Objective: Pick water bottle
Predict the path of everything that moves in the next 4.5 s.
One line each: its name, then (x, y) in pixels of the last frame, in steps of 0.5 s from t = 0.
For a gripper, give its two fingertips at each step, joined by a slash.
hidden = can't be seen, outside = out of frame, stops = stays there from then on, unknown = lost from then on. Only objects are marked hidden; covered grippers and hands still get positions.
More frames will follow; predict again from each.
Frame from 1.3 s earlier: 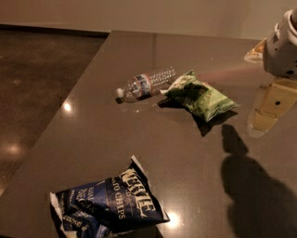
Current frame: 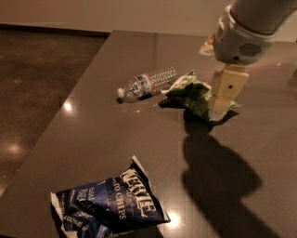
clear plastic water bottle: (147, 85) (147, 85) (147, 85) (147, 85) (147, 85) (147, 86) (146, 86) (141, 75) (133, 64) (127, 56)
robot gripper: (215, 118)/(202, 52) (187, 108)/(174, 49) (159, 99)/(145, 47) (150, 95)/(138, 50) (150, 99)/(138, 59) (149, 99)/(141, 71) (147, 97)/(142, 78) (142, 86)/(136, 67) (136, 75)/(128, 56) (131, 67)/(122, 47)

